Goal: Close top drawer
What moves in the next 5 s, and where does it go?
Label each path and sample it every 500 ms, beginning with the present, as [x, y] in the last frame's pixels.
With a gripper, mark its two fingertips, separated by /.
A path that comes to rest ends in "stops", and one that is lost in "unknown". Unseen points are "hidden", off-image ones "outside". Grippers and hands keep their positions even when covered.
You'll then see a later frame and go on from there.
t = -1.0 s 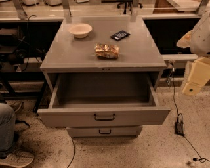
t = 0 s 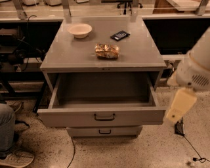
gray drawer with black handle: [104, 100] [104, 100] [104, 100] [104, 100] [104, 100] [104, 99] [104, 94] [104, 93] [103, 90] [103, 88] [103, 87]
robot gripper with yellow fingers: [170, 124]/[165, 120] [164, 132]/[159, 128] [158, 140]/[154, 135] [150, 142]/[146, 138] [138, 134]/[135, 130] [131, 123]/[128, 120] [130, 120]/[126, 117] [129, 111]/[126, 109] [130, 106]/[127, 103] [130, 101]/[127, 99] [130, 97]/[127, 95]

